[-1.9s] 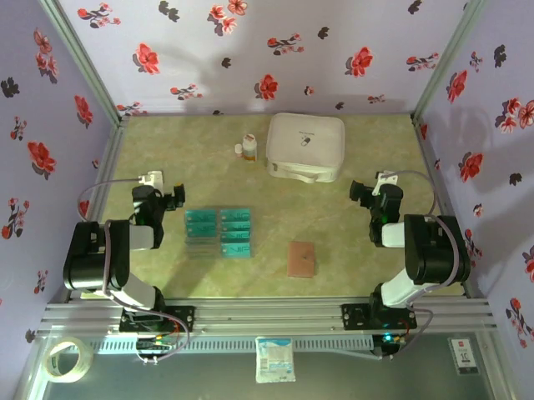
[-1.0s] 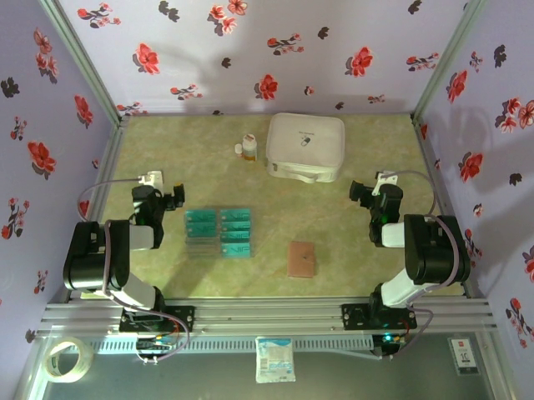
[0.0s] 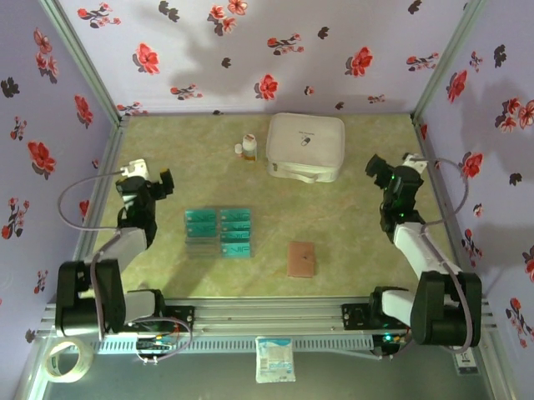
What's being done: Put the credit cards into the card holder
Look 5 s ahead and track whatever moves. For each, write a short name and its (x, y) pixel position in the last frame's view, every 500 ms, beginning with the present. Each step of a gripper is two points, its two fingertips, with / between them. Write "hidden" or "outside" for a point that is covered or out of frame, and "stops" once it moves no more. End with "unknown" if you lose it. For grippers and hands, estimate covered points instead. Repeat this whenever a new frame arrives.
clear stand with teal cards: (219, 233) (219, 233) (219, 233) (219, 233) (219, 233) (218, 223) (218, 208) (218, 202) (219, 202) (219, 202) (230, 199)
robot's left gripper: (131, 178)/(161, 171) (138, 179)/(164, 162) (163, 194)/(189, 181) (161, 180)/(187, 167) (153, 175)/(180, 161) (153, 175)/(180, 162) (153, 177)/(180, 163) (150, 195)/(177, 180) (167, 208)/(193, 194) (180, 205)/(205, 193) (194, 191)/(219, 181)
robot's right gripper: (381, 158)/(407, 173) (339, 170)/(363, 182) (267, 233)/(291, 225) (220, 279)/(240, 261) (199, 288)/(217, 268) (198, 268)/(217, 252) (200, 245)/(221, 233) (204, 237)/(225, 227) (235, 215)/(259, 211) (267, 206)/(296, 207) (303, 215)/(331, 220)

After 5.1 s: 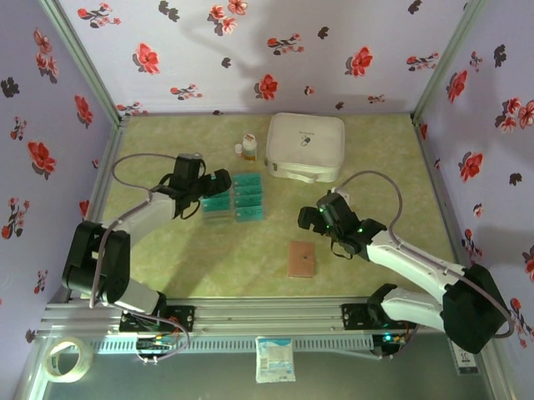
clear stand with teal cards: (233, 198) (246, 198) (252, 198) (255, 194) (274, 186) stops
brown leather card holder: (301, 259) (301, 259) (301, 259) (301, 259) (301, 259) (301, 259) (301, 259) (300, 259) (296, 257) (284, 236) (271, 212)
robot's left gripper: (200, 187)/(225, 178) (220, 184)/(245, 177) (208, 195)/(233, 187) (223, 192)/(247, 185) (244, 188)/(267, 183) (242, 185)/(266, 179) (220, 179)/(244, 172) (214, 195)/(239, 188) (216, 198)/(241, 191) (215, 202)/(240, 194) (227, 198)/(247, 187)
robot's right gripper: (306, 215)/(333, 221) (303, 218)/(327, 224) (270, 227)/(291, 229) (263, 219)/(282, 222) (282, 203)/(300, 210) (292, 204)/(311, 211) (311, 233)/(326, 239) (311, 264)/(320, 268) (305, 265)/(311, 268) (294, 247)/(294, 247) (278, 218)/(278, 218)

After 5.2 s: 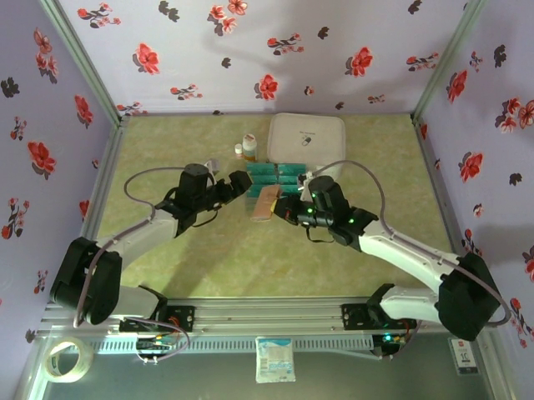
brown leather card holder: (266, 202) (252, 188) (254, 187) (255, 187) (254, 187) (249, 191) (249, 193) (248, 195) (248, 196) (248, 196) (249, 206)
robot's left gripper: (233, 193)/(250, 180) (248, 185)/(260, 170) (250, 181)/(257, 169) (250, 179)/(254, 172) (250, 177)/(250, 176) (246, 182)/(247, 181) (245, 183)/(246, 182) (245, 185)/(246, 184) (245, 185)/(246, 184) (244, 186)/(245, 185) (241, 194)/(247, 190)
robot's right gripper: (273, 208)/(273, 208) (260, 193)/(260, 193) (265, 194)/(265, 194) (268, 196)/(268, 196) (268, 196)/(274, 199) (269, 191)/(289, 195) (252, 192)/(272, 193) (282, 207)/(302, 208) (273, 199)/(291, 202) (266, 194)/(273, 196) (267, 194)/(267, 194)

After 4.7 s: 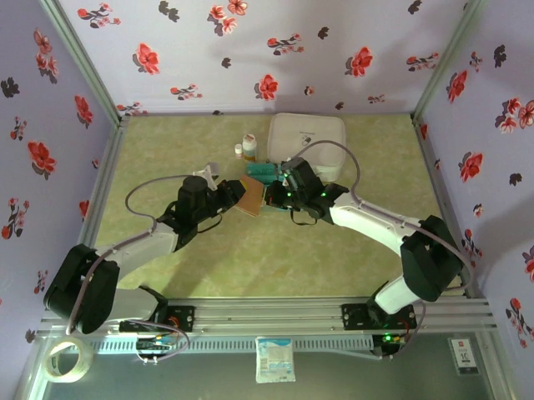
brown leather card holder: (248, 196) (250, 213) (252, 230) (254, 240) (258, 241) (262, 242) stops
robot's left gripper: (244, 186)/(245, 185) (240, 205)/(248, 198) (240, 222)/(248, 216) (236, 224)/(245, 217) (237, 225)/(252, 223) (234, 232)/(250, 232) (238, 233)/(253, 233) (246, 230)/(256, 230) (245, 232)/(255, 232) (242, 228)/(252, 228) (240, 227)/(247, 225)
robot's right gripper: (268, 195)/(268, 195) (261, 197)/(261, 197) (255, 215)/(255, 215) (263, 217)/(263, 217) (279, 222)/(279, 222) (299, 235)/(299, 235) (301, 240)/(303, 241) (299, 234)/(310, 236) (283, 232)/(294, 233) (281, 240)/(286, 241) (280, 238)/(285, 239)

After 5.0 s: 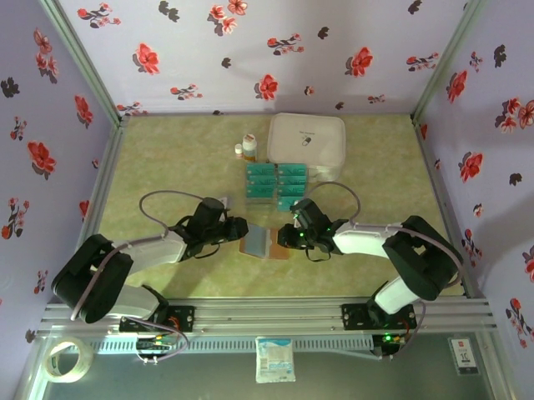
robot's left gripper: (240, 227)/(247, 225) (242, 225)/(244, 225) (246, 221)/(246, 221) (258, 218)/(258, 218) (250, 219)/(250, 219) (247, 224)/(247, 224) (232, 233)/(243, 231) (224, 235)/(237, 234) (221, 232)/(238, 231) (211, 214)/(236, 211) (205, 218)/(235, 215)
robot's right gripper: (280, 238)/(285, 239) (281, 238)/(285, 239) (277, 235)/(280, 236) (274, 234)/(277, 235) (285, 231)/(289, 232) (274, 231)/(278, 231) (274, 241)/(278, 241) (274, 241)/(278, 241) (270, 236)/(285, 235) (276, 226)/(297, 222) (278, 221)/(306, 218)

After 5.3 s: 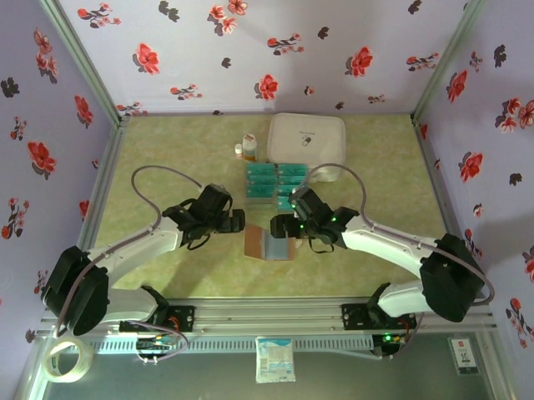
robot's left gripper: (209, 219)/(238, 218) (212, 221)/(241, 220) (221, 218)/(250, 219) (220, 227)/(249, 229) (218, 234)/(246, 237) (217, 234)/(246, 236) (214, 226)/(243, 226) (216, 227)/(246, 227) (221, 231)/(251, 233) (220, 239)/(249, 242) (222, 239)/(251, 243)
robot's right gripper: (276, 226)/(298, 225) (275, 229)/(277, 229) (268, 235)/(269, 235) (265, 240)/(265, 240) (268, 243)/(268, 243) (267, 245)/(270, 245) (266, 237)/(277, 237) (280, 230)/(292, 230) (278, 231)/(291, 232) (277, 232)/(288, 233) (275, 231)/(285, 232)

